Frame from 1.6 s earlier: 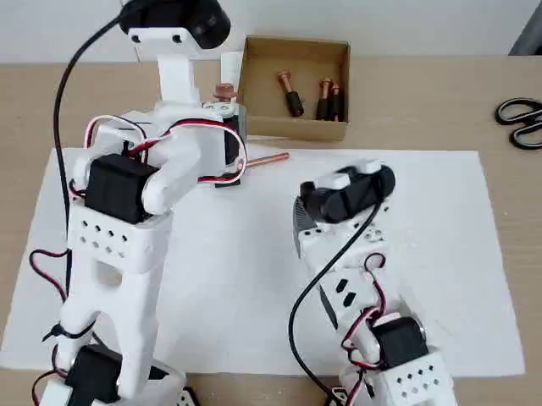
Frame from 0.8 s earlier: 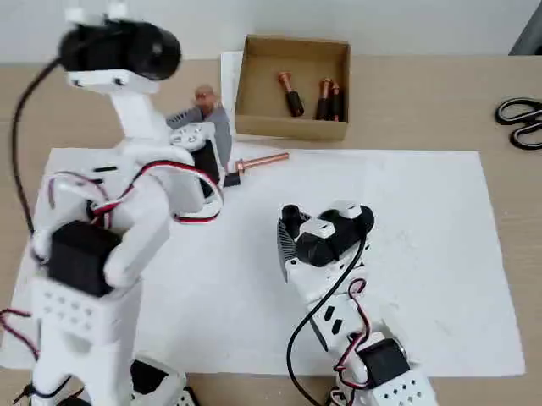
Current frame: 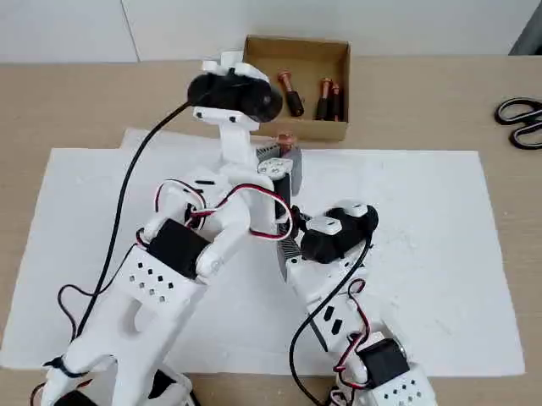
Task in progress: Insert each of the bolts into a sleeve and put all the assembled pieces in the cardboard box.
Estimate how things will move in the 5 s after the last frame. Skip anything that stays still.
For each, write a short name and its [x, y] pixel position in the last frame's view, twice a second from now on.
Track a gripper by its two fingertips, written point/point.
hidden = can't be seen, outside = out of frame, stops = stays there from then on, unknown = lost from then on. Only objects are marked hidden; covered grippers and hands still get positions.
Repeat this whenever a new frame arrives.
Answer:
copper bolt: [286, 148] [288, 156] [289, 163] [290, 171] [288, 181] [288, 191] [290, 202] [291, 213] [295, 213] [321, 209] [358, 193]
black sleeve: [293, 219] [293, 220] [293, 220] [293, 221] hidden hidden hidden hidden [296, 221] [321, 217] [357, 201]
left gripper: [279, 146]/[296, 148] [281, 154]/[297, 156] [283, 162]/[299, 165] [284, 171]/[300, 174] [281, 182]/[298, 184] [280, 192]/[297, 194] [280, 194]/[304, 199] [266, 189]/[298, 196] [205, 179]/[238, 179] [147, 199]/[185, 193] [158, 209]/[198, 203]
right gripper: [282, 222]/[302, 216] [282, 222]/[302, 216] [282, 222]/[302, 216] [282, 222]/[302, 216] [282, 222]/[302, 216] [281, 222]/[302, 216] [282, 222]/[302, 216] [282, 222]/[302, 216] [285, 220]/[306, 215] [311, 214]/[332, 211] [347, 199]/[367, 198]

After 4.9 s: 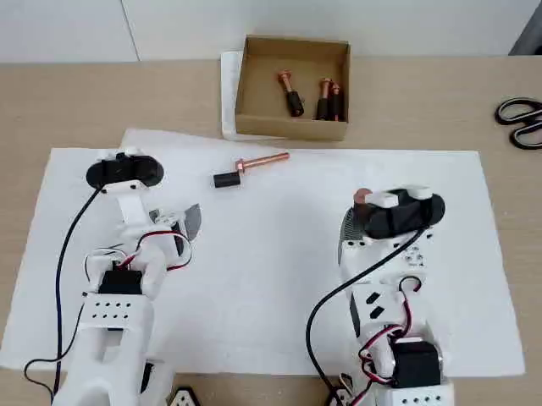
copper bolt: [362, 204] [343, 151] [325, 98] hidden hidden hidden hidden hidden [257, 94] stops
black sleeve: [361, 212] [343, 158] [325, 104] hidden hidden hidden hidden hidden [260, 102] stops
left gripper: [158, 209]/[198, 204] [158, 207]/[198, 202] [158, 205]/[198, 200] [158, 202]/[198, 197] [158, 200]/[198, 195] [158, 198]/[198, 193] [158, 198]/[198, 193] [158, 198]/[198, 193] [156, 198]/[196, 193] [151, 198]/[191, 192] [151, 198]/[191, 192]
right gripper: [351, 210]/[371, 209] [333, 158]/[353, 157] [316, 107]/[335, 105] [297, 88]/[316, 85] [278, 92]/[296, 87] [258, 96]/[277, 90] [260, 96]/[283, 89] [262, 96]/[289, 88] [250, 110]/[280, 100] [218, 143]/[249, 129] [216, 150]/[246, 132]

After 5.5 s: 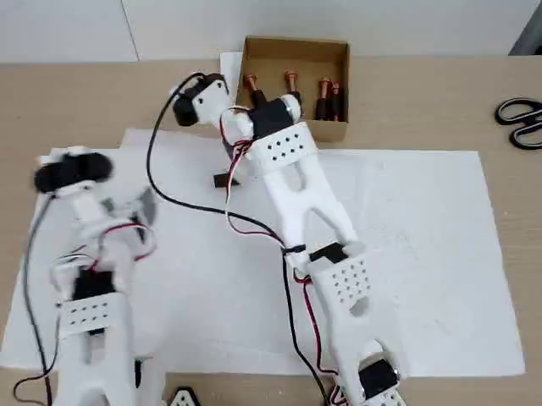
left gripper: [110, 198]/[149, 187] [126, 199]/[167, 191] [142, 200]/[185, 194] [154, 201]/[199, 196] [152, 205]/[199, 193] [154, 213]/[198, 203] [144, 219]/[188, 209] [125, 220]/[168, 207] [103, 225]/[144, 208] [80, 231]/[119, 210] [70, 234]/[107, 210]
right gripper: [230, 162]/[250, 137] [258, 165]/[296, 136] [286, 167]/[342, 135] [313, 175]/[380, 140] [330, 204]/[384, 166] [333, 222]/[383, 184] [337, 202]/[392, 168] [341, 169]/[397, 142] [302, 174]/[345, 147] [254, 189]/[278, 159] [233, 194]/[249, 164]

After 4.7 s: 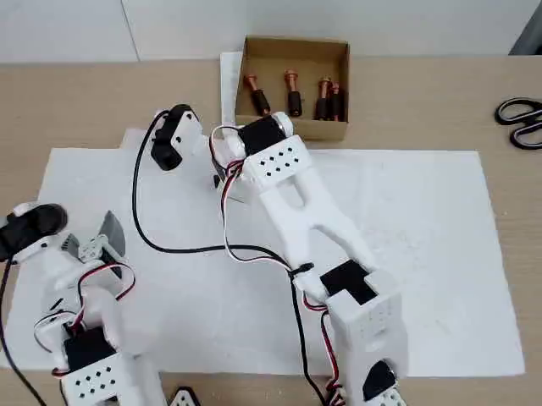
right gripper: [235, 195]/[252, 164] [232, 194]/[247, 164] [229, 194]/[242, 165] [227, 194]/[240, 165] [227, 195]/[238, 166] [226, 193]/[237, 164] [227, 193]/[235, 165] [228, 193]/[234, 168] [231, 190]/[235, 171] [233, 190]/[237, 174] [238, 188]/[246, 172]

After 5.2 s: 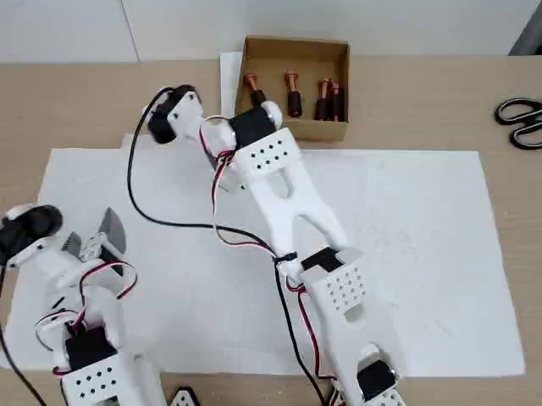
black sleeve: hidden [290, 201] [295, 206] [296, 210] [298, 213] [299, 215] hidden hidden hidden hidden hidden
left gripper: [74, 231]/[109, 207] [122, 221]/[163, 207] [131, 223]/[173, 212] [131, 224]/[173, 213] [131, 225]/[173, 214] [135, 214]/[177, 204] [143, 187]/[189, 180] [187, 160]/[231, 156] [220, 151]/[260, 151] [236, 156]/[269, 165] [244, 154]/[269, 173]
right gripper: [240, 185]/[251, 170] [281, 204]/[299, 196] [286, 209]/[304, 201] [288, 212]/[306, 205] [289, 215]/[307, 208] [308, 208]/[326, 202] [350, 187]/[371, 183] [372, 188]/[393, 186] [376, 196]/[397, 193] stops

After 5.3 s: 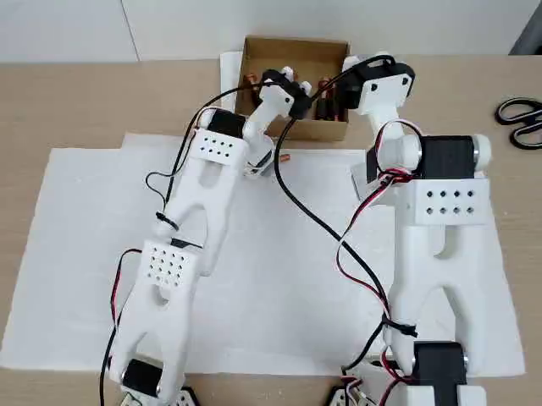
copper bolt: [263, 163] [264, 165] [264, 166] hidden [258, 144] [237, 173] [219, 212] [219, 219] [224, 211] stops
left gripper: [246, 156]/[268, 174] [246, 157]/[265, 175] [247, 159]/[262, 175] [250, 165]/[256, 173] [244, 149]/[248, 160] [219, 169]/[220, 180] [201, 205]/[199, 217] [204, 210]/[201, 223] [212, 193]/[209, 208] [209, 151]/[213, 166] [179, 127]/[205, 123]
right gripper: [376, 196]/[397, 194] [376, 196]/[397, 194] [376, 196]/[397, 194] [376, 196]/[397, 194] [384, 194]/[405, 192] [389, 193]/[410, 190] [390, 192]/[412, 189] [388, 190]/[409, 187] [385, 188]/[406, 184] stops

